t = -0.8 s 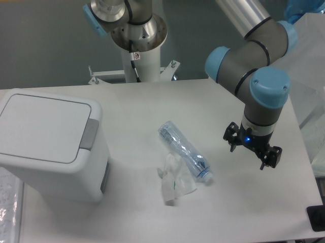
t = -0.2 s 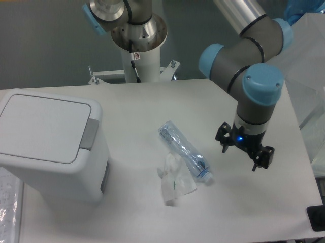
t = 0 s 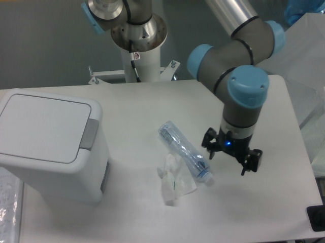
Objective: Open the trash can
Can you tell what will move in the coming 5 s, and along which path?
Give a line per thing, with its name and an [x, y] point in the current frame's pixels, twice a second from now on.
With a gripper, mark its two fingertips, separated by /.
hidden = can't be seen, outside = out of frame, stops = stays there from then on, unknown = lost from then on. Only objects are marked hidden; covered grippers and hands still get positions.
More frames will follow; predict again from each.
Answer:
white trash can lid: [43, 128] [43, 128] [43, 128] [43, 128] [43, 128] [43, 128] [42, 127] [13, 109] [4, 108] stops
gripper: [248, 171]/[219, 156] [223, 177]/[189, 170] [182, 173]/[145, 165] [147, 152]/[109, 140] [131, 143]/[94, 130] [132, 151]/[96, 138] [133, 153]/[97, 140] [133, 154]/[98, 142] [135, 153]/[99, 140] [181, 149]/[145, 139] [224, 155]/[192, 145]

